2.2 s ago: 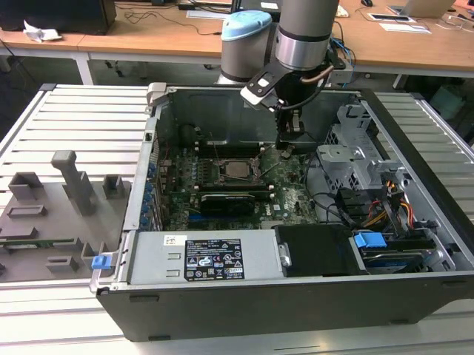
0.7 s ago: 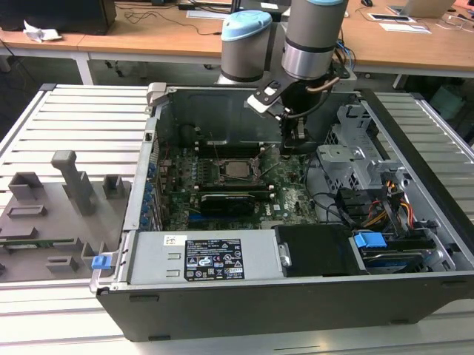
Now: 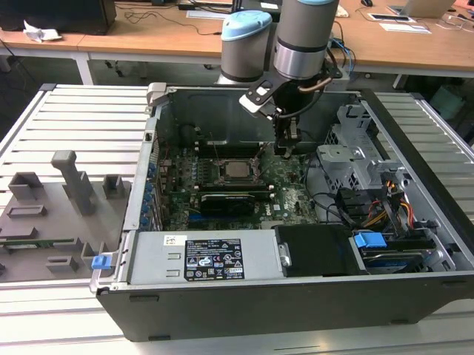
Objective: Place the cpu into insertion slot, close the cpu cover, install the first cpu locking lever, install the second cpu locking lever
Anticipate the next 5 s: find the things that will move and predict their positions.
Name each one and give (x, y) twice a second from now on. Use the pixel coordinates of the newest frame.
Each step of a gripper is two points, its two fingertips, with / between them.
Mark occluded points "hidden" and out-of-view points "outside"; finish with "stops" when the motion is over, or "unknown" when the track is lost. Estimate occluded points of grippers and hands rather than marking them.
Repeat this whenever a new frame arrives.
metal CPU cover: (257, 159) (256, 159) (254, 160) (249, 163) (244, 166) (239, 169) stops
metal CPU locking lever: (265, 169) (262, 168) (258, 169) (252, 170) (245, 172) (239, 173) stops
gripper: (279, 155)/(279, 154) (277, 155)/(276, 154) (264, 156)/(264, 155) (255, 157)/(255, 157) (252, 157)/(252, 157) (248, 158)/(248, 158) (243, 159)/(243, 159) (240, 159)/(240, 159) (239, 159)/(239, 159) (239, 158)/(239, 158) (239, 150)/(239, 150)

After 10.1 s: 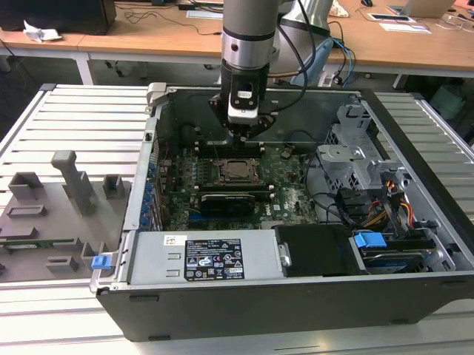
gripper: (238, 149)/(238, 149) (238, 149)/(238, 149) (238, 149)/(238, 149) (238, 149)/(237, 149) (237, 149)/(237, 149) (237, 149)/(237, 149) (237, 149)/(237, 149) (237, 149)/(236, 149) (236, 149)/(236, 149) (229, 149)/(229, 149) (220, 148)/(220, 148)

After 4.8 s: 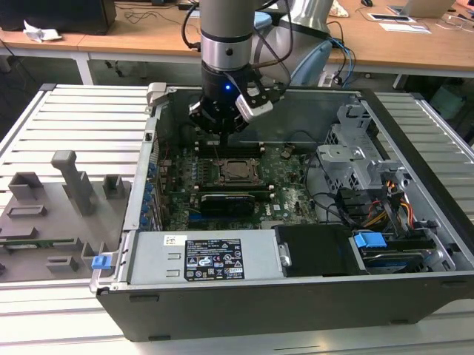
metal CPU locking lever: (215, 149) (215, 149) (215, 149) (215, 149) (215, 149) (217, 149) (222, 150) (226, 151) (230, 152) stops
gripper: (224, 148)/(224, 148) (216, 148)/(215, 148) (207, 148)/(207, 148) (206, 145)/(205, 145) (206, 141)/(205, 141) (209, 141)/(208, 141) (217, 141)/(216, 141) (227, 142)/(226, 142) (232, 142)/(231, 142) (232, 144)/(232, 144) (236, 146)/(236, 146)

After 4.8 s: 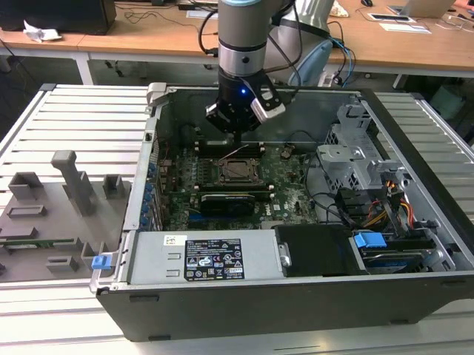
gripper: (236, 145)/(236, 145) (236, 147)/(236, 147) (238, 147)/(238, 147) (241, 149)/(240, 149) (242, 151)/(242, 151) (243, 153)/(243, 153) stops

